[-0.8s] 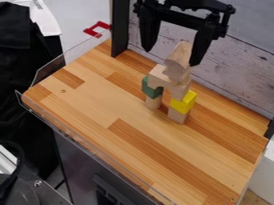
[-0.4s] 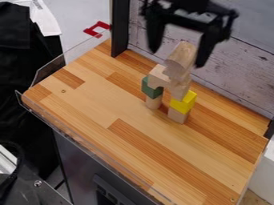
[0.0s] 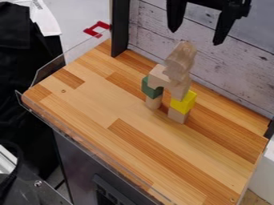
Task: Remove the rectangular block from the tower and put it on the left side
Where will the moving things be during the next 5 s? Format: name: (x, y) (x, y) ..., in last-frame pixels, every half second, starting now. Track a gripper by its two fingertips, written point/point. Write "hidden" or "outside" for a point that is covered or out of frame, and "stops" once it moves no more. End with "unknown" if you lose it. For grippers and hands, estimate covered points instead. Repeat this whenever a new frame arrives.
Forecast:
plain wooden rectangular block: (180, 59) (180, 59) (180, 59) (180, 59) (180, 59) (172, 46) (146, 41) (106, 61) (102, 84) (110, 104) (111, 108)
black robot gripper: (173, 33)/(216, 45) (168, 38)/(209, 50) (165, 46)/(204, 57) (165, 55)/(197, 64) (166, 59)/(191, 67) (158, 46)/(184, 53) (131, 41)/(157, 46) (91, 62)/(118, 64) (89, 88)/(115, 87) (98, 108)/(122, 105) (97, 88)/(128, 87)

